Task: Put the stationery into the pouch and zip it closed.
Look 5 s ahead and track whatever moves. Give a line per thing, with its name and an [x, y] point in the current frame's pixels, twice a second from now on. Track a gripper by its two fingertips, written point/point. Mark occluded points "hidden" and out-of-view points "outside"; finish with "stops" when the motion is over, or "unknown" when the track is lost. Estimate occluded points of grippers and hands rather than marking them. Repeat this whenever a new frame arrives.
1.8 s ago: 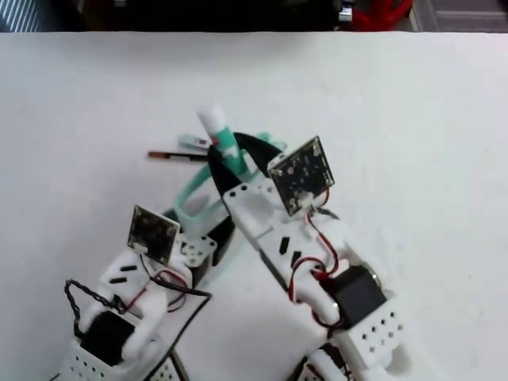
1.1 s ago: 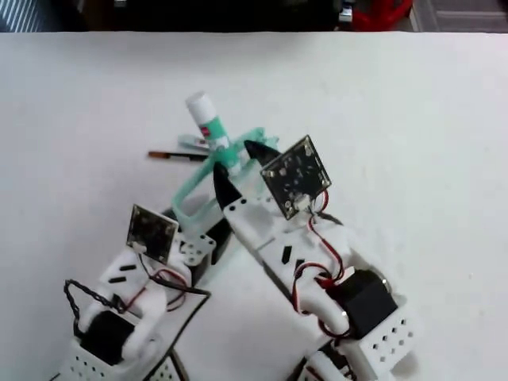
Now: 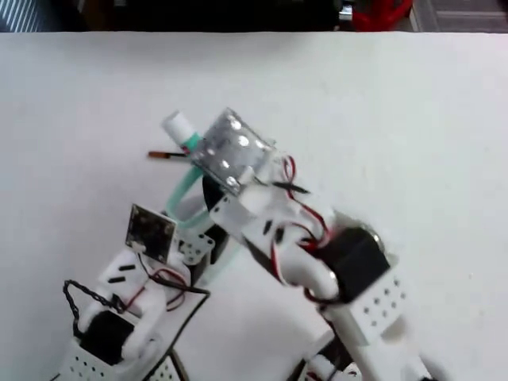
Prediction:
translucent teal zipper pouch: [215, 199] [215, 200] [214, 200] [214, 201] [152, 194] [91, 187] [56, 183] [55, 185] [72, 181] [126, 173] [157, 171]
small light blue eraser: hidden hidden hidden [198, 144] hidden hidden hidden hidden hidden [258, 167] [257, 170]
black and red marker: [197, 157] [197, 157] [197, 157] [197, 157] [197, 157] [197, 157] [197, 157] [210, 162] [242, 174] [259, 180] [259, 179]
left gripper: [195, 194]/[225, 206] [196, 194]/[224, 205] [197, 193]/[222, 203] [198, 192]/[220, 202] [136, 190]/[157, 194] [75, 188]/[93, 187] [39, 188]/[57, 183] [36, 190]/[54, 185] [52, 185]/[71, 181] [108, 175]/[127, 173] [140, 172]/[158, 172]
right gripper: [204, 175]/[235, 151] [210, 173]/[238, 150] [215, 171]/[242, 150] [221, 170]/[245, 149] [207, 162]/[230, 143] [193, 153]/[214, 136] [188, 157]/[210, 139] [201, 158]/[221, 143] [230, 171]/[249, 157] [255, 167]/[275, 153] [255, 169]/[275, 155]

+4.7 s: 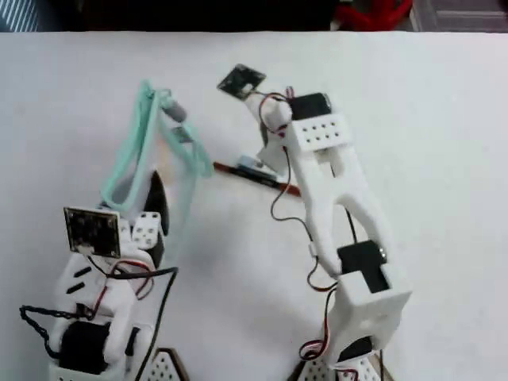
translucent teal zipper pouch: [155, 170] [157, 172] [159, 173] [164, 177] [190, 191] [191, 195] [175, 187] [149, 177] [164, 179] [179, 181] [188, 183]
small light blue eraser: [258, 167] [258, 177] [261, 206] [260, 210] hidden hidden hidden hidden hidden [295, 135] [242, 141]
black and red marker: [260, 179] [257, 186] [249, 213] [249, 216] [249, 216] [249, 216] [249, 215] [247, 214] [247, 214] [247, 214] hidden
left gripper: [137, 171]/[156, 170] [141, 173]/[159, 173] [144, 175]/[162, 176] [149, 180]/[167, 183] [176, 197]/[192, 207] [177, 203]/[193, 214] [161, 194]/[177, 200] [133, 183]/[151, 184] [150, 186]/[168, 189] [166, 189]/[184, 194] [176, 192]/[194, 199]
right gripper: [261, 158]/[282, 145] [254, 179]/[273, 165] [260, 199]/[278, 185] [262, 180]/[284, 165] [253, 197]/[278, 180] [249, 204]/[274, 188] [249, 207]/[268, 194] [253, 202]/[266, 192] [272, 171]/[286, 162] [291, 140]/[306, 132] [231, 144]/[250, 131]

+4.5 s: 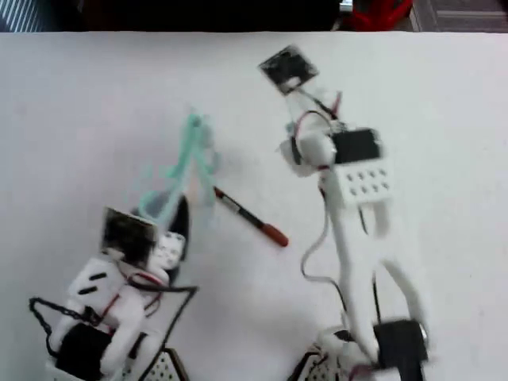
translucent teal zipper pouch: [179, 181] [188, 183] [197, 185] [199, 186] [199, 186] [195, 184] [193, 183] [190, 182] [189, 181] [189, 181] [158, 179]
small light blue eraser: [295, 135] [242, 141] [188, 148] [179, 154] [189, 152] [179, 148] [184, 150] [189, 152] hidden hidden hidden
left gripper: [166, 189]/[184, 194] [176, 192]/[194, 199] [185, 195]/[203, 205] [187, 196]/[205, 206] [187, 196]/[205, 206] [184, 194]/[202, 203] [176, 190]/[200, 200] [168, 187]/[197, 197] [165, 186]/[196, 196] [165, 186]/[196, 196] [136, 183]/[161, 186]
right gripper: [291, 140]/[306, 132] [231, 144]/[250, 131] [171, 148]/[194, 130] [162, 152]/[183, 136] [175, 152]/[196, 138] [164, 148]/[185, 134] [166, 155]/[192, 137] [168, 162]/[199, 139] [171, 166]/[202, 140] [175, 167]/[202, 138] [214, 174]/[240, 152]

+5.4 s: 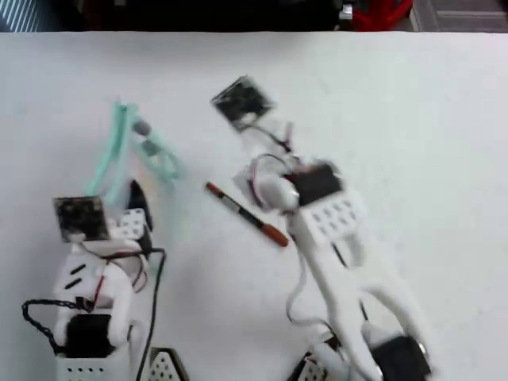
translucent teal zipper pouch: [133, 178] [106, 182] [108, 181] [119, 178] [150, 177] [187, 185] [224, 194] [222, 193] [220, 192] [217, 190] [208, 187]
black and red marker: [247, 214] [247, 214] [247, 214] [254, 204] [255, 176] [229, 145] [202, 113] [207, 135] [211, 157] [215, 179] [206, 174]
left gripper: [113, 181]/[133, 179] [84, 183]/[104, 176] [86, 182]/[106, 175] [99, 179]/[119, 174] [132, 178]/[154, 179] [170, 185]/[195, 194] [207, 192]/[237, 210] [205, 191]/[234, 208] [202, 189]/[231, 206] [200, 188]/[229, 204] [193, 187]/[223, 199]
right gripper: [245, 179]/[271, 163] [227, 204]/[249, 188] [221, 206]/[236, 194] [229, 188]/[238, 181] [227, 154]/[237, 148] [208, 133]/[221, 124] [190, 112]/[204, 100] [193, 123]/[216, 107] [197, 135]/[229, 113] [201, 146]/[241, 120] [235, 129]/[279, 109]

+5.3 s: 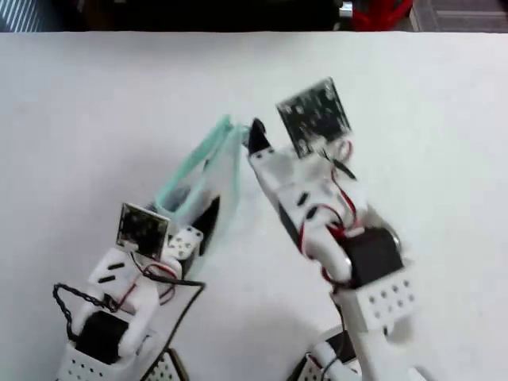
translucent teal zipper pouch: [202, 184] [202, 182] [202, 180] [202, 179] [202, 179] [201, 178] [200, 176] [197, 172] [197, 172] [199, 175] [199, 177]
black and red marker: [200, 171] [199, 176] [197, 181] [197, 182] [196, 181] stops
left gripper: [189, 186]/[220, 195] [189, 185]/[215, 194] [190, 185]/[209, 192] [190, 185]/[207, 191] stops
right gripper: [256, 118]/[302, 103] [244, 137]/[289, 106] [232, 157]/[275, 110] [225, 162]/[271, 111] [222, 161]/[269, 113] [220, 158]/[253, 120] [238, 126]/[253, 113] [229, 114]/[242, 100] [215, 115]/[228, 99] [214, 135]/[229, 121] [224, 146]/[241, 132]

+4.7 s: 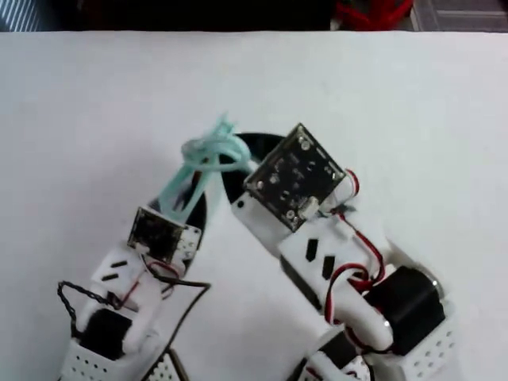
right gripper: [217, 147]/[233, 134] [228, 145]/[247, 131] [238, 143]/[261, 127] [248, 141]/[275, 124] [235, 152]/[266, 124] [221, 163]/[258, 124] [221, 161]/[252, 126] [221, 157]/[232, 144] [217, 151]/[227, 142] [194, 177]/[202, 168] [172, 204]/[178, 193]

